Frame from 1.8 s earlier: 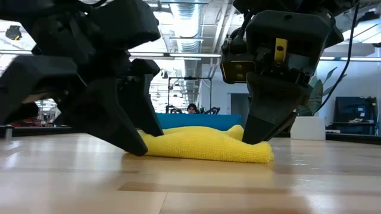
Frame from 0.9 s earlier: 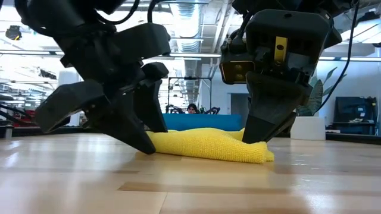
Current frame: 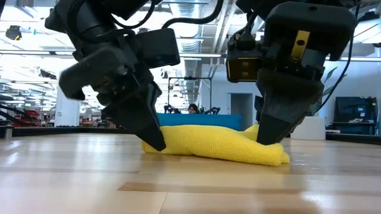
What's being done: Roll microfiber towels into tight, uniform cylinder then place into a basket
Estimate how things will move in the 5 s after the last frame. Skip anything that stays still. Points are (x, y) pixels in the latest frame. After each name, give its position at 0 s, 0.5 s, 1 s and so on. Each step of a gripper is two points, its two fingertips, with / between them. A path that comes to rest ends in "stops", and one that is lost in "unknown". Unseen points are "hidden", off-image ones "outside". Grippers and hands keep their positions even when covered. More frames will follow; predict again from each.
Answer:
yellow microfiber towel: (213, 144) (215, 143) (215, 139) (215, 139) (215, 139) (212, 140) (210, 142) (210, 142) (205, 143) (205, 141) (206, 138)
robot's left gripper: (157, 155)/(156, 155) (156, 154)/(156, 155) (152, 156)/(152, 156) (154, 155)/(154, 155) (154, 155)/(154, 155) (155, 155)/(155, 155) (153, 155)/(153, 155) (136, 158)/(135, 157) (107, 143)/(106, 139) (89, 165)/(82, 157) (59, 134)/(49, 128)
robot's right gripper: (264, 151)/(263, 155) (271, 147)/(268, 152) (290, 86)/(280, 94) (286, 95)/(268, 91) (271, 126)/(256, 119) (277, 152)/(250, 137) (257, 159)/(245, 150) (264, 158)/(262, 159) (272, 141)/(272, 145) (271, 156)/(271, 159) (265, 156)/(265, 158)

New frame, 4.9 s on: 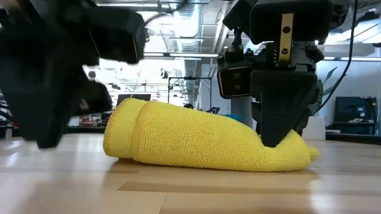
yellow microfiber towel: (206, 138) (204, 138) (203, 142) (202, 148) (198, 145) (197, 140) (195, 141) (191, 140) (185, 139) (180, 140) (177, 143)
robot's left gripper: (55, 151)/(44, 145) (140, 66)/(133, 57) (171, 111)/(167, 107) (148, 152)/(145, 151) (143, 156)/(140, 156) (148, 156)/(146, 156) (147, 156)/(146, 156) (153, 152)/(152, 152) (141, 135)/(139, 134) (179, 92)/(179, 92) (163, 141)/(163, 142)
robot's right gripper: (266, 156)/(266, 158) (263, 156)/(263, 158) (261, 155)/(261, 158) (257, 151)/(257, 157) (256, 137)/(255, 159) (268, 113)/(263, 125) (255, 77)/(243, 92) (240, 150)/(239, 152) (228, 152)/(228, 154) (219, 147)/(220, 148) (217, 145)/(218, 146)

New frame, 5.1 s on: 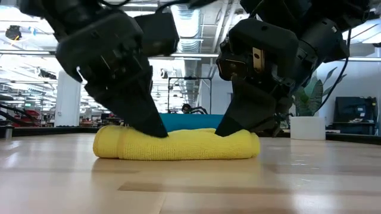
yellow microfiber towel: (176, 143) (174, 143) (174, 142) (175, 140) (174, 140) (171, 141) (169, 141) (165, 137) (163, 138) (165, 138) (169, 138)
robot's left gripper: (158, 148)/(158, 149) (150, 159)/(150, 161) (151, 160)/(150, 162) (152, 160)/(151, 162) (153, 160)/(151, 162) (153, 160)/(152, 161) (154, 146)/(152, 147) (147, 92)/(144, 94) (143, 101)/(133, 105) (139, 143)/(131, 153) (124, 150)/(122, 149)
robot's right gripper: (215, 144)/(216, 144) (213, 140)/(214, 143) (237, 92)/(234, 98) (269, 76)/(252, 77) (242, 133)/(211, 115) (228, 146)/(210, 132) (219, 159)/(214, 155) (213, 155)/(212, 154) (212, 154)/(211, 154) (213, 155)/(212, 155) (239, 154)/(239, 159)

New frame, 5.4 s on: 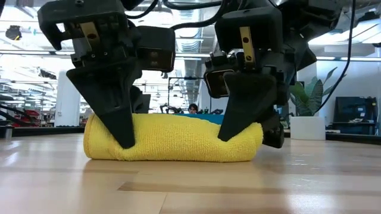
robot's left gripper: (123, 156)/(119, 153) (117, 160)/(106, 158) (96, 152)/(82, 153) (89, 119)/(76, 118) (142, 70)/(129, 62) (159, 109)/(150, 105) (154, 111)/(145, 107) (151, 128)/(138, 128) (161, 107)/(149, 105) (148, 138)/(140, 141) (140, 160)/(134, 164)
robot's right gripper: (228, 151)/(230, 156) (225, 150)/(227, 156) (225, 151)/(227, 156) (226, 151)/(228, 156) (225, 151)/(227, 156) (224, 150)/(226, 155) (224, 150)/(226, 155) (223, 149)/(226, 155) (224, 150)/(226, 155) (223, 149)/(226, 154) (215, 136)/(223, 156)

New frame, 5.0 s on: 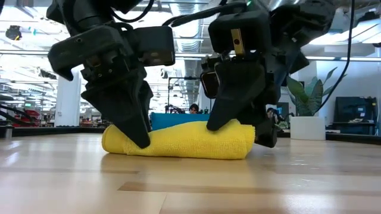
yellow microfiber towel: (179, 140) (179, 136) (179, 136) (179, 136) (180, 138) (182, 140) (186, 136) (189, 136) (189, 136) (188, 137) (195, 135)
robot's left gripper: (140, 160)/(134, 164) (137, 162)/(135, 163) (140, 161)/(138, 162) (140, 161)/(138, 162) (142, 160)/(140, 161) (147, 157)/(146, 159) (162, 148)/(164, 151) (167, 143)/(170, 146) (166, 144)/(169, 147) (165, 145)/(167, 148) (147, 120)/(145, 120)
robot's right gripper: (215, 136)/(223, 156) (246, 118)/(250, 132) (222, 73)/(219, 89) (220, 104)/(220, 105) (226, 139)/(226, 139) (230, 147)/(230, 147) (253, 87)/(249, 88) (224, 94)/(216, 94) (204, 116)/(194, 111) (199, 152)/(191, 142) (202, 152)/(201, 150)

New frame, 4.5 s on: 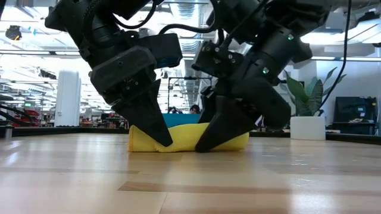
yellow microfiber towel: (188, 137) (195, 135) (199, 96) (200, 67) (198, 87) (198, 101) (198, 115) hidden hidden hidden hidden
robot's left gripper: (165, 145)/(167, 148) (147, 120)/(145, 120) (101, 51)/(93, 39) (91, 29)/(83, 16) (92, 33)/(84, 22) (143, 60)/(144, 51) (157, 71)/(159, 64) (158, 69)/(159, 62) (156, 72)/(156, 65) stops
robot's right gripper: (199, 152)/(191, 142) (202, 152)/(201, 150) (203, 101)/(202, 100) (204, 60)/(205, 59) (199, 86)/(199, 85) (199, 101)/(198, 100) (202, 113)/(202, 112) (206, 121)/(206, 120) (208, 126)/(207, 125) (206, 124)/(204, 120) (205, 123)/(203, 118)

